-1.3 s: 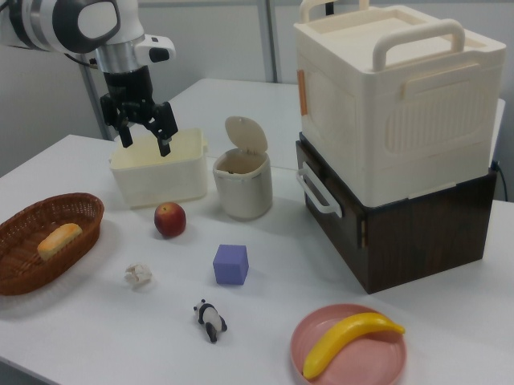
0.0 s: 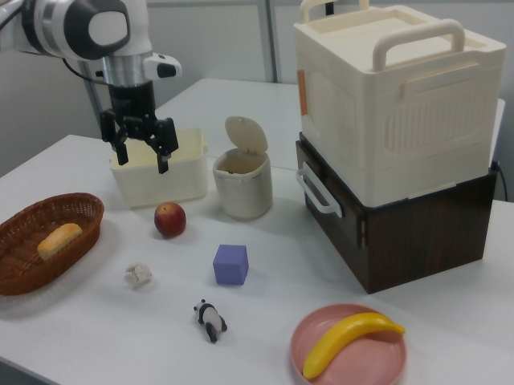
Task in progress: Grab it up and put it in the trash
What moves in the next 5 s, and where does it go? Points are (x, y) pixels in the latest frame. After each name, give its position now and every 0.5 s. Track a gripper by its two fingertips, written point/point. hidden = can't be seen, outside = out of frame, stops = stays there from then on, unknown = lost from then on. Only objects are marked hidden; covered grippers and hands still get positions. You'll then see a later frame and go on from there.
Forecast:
crumpled white paper ball: (138, 275) (138, 275) (138, 275) (138, 275) (138, 275) (138, 275) (138, 275) (137, 275) (148, 260) (183, 219) (218, 177)
gripper: (163, 173)/(127, 166) (173, 176)/(142, 166) (168, 199)/(140, 187) (151, 236)/(122, 226) (147, 266)/(118, 255) (149, 285)/(121, 273) (152, 278)/(124, 267) (157, 282)/(131, 272) (148, 278)/(142, 276) (183, 205)/(178, 202) (238, 150)/(231, 147)

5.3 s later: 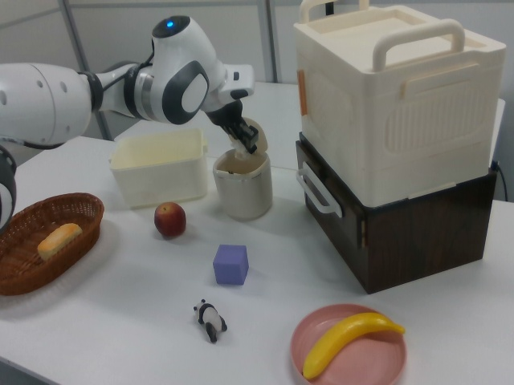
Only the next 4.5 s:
crumpled white paper ball: (242, 148) (238, 151) (235, 154) (232, 156) hidden hidden hidden hidden hidden hidden
gripper: (254, 151)/(247, 147) (252, 157)/(246, 153) (240, 163)/(234, 160) (245, 159)/(239, 155) (252, 158)/(231, 146) (236, 147)/(213, 136) (199, 149)/(169, 139) (183, 153)/(149, 144) stops

